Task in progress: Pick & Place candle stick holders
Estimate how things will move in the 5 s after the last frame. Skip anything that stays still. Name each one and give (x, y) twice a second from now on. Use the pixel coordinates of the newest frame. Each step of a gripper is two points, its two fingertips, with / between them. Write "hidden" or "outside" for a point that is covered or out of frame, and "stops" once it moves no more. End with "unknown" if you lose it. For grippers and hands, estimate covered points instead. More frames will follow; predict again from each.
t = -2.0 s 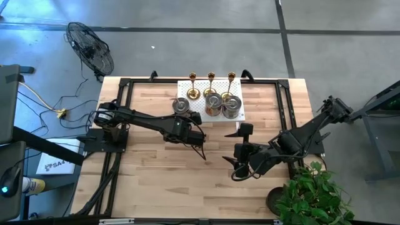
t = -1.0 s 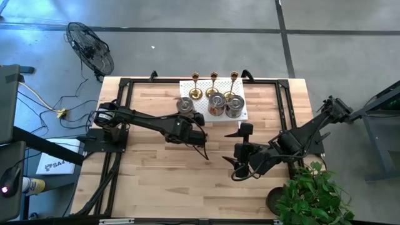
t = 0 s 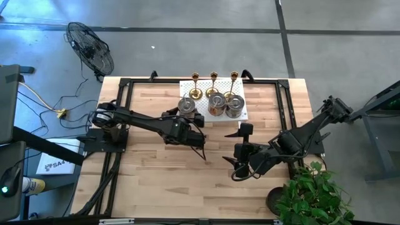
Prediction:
robot's left gripper: (196, 109)/(179, 107) (199, 106)/(182, 105) (200, 100)/(182, 100) (190, 69)/(193, 88) (174, 79)/(188, 103) (168, 112)/(160, 141) (149, 99)/(147, 124) (141, 99)/(139, 121) (146, 111)/(143, 132) (151, 119)/(146, 140) (153, 121)/(147, 142)
robot's right gripper: (223, 156)/(225, 137) (223, 156)/(225, 137) (223, 157)/(225, 138) (223, 158)/(224, 138) (222, 167)/(220, 147) (234, 150)/(234, 131) (267, 107)/(267, 106) (291, 101)/(291, 101) (284, 115)/(284, 115) (266, 130)/(266, 130) (257, 138)/(257, 138)

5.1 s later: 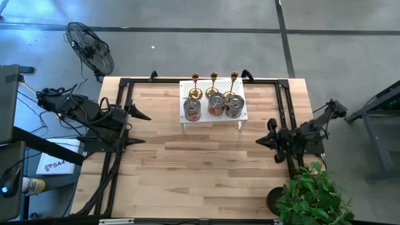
robot's left gripper: (152, 121)/(147, 142) (151, 120)/(146, 141) (151, 119)/(146, 141) (149, 118)/(144, 140) (146, 118)/(140, 139) (141, 115)/(135, 135) (143, 122)/(140, 138) (145, 132)/(139, 147) (150, 140)/(146, 149) (153, 145)/(153, 145) (155, 143)/(155, 143)
robot's right gripper: (256, 141)/(256, 141) (254, 137)/(254, 137) (252, 131)/(252, 131) (255, 130)/(255, 130) (253, 125)/(253, 125) stops

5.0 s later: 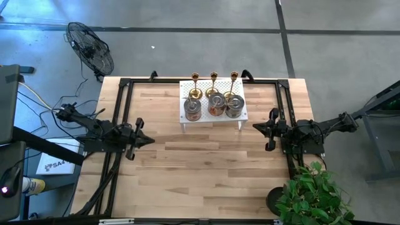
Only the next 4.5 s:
robot's left gripper: (155, 143)/(155, 143) (155, 137)/(155, 137) (157, 139)/(157, 139) (156, 141)/(156, 141) (158, 127)/(158, 127) (158, 122)/(158, 122) stops

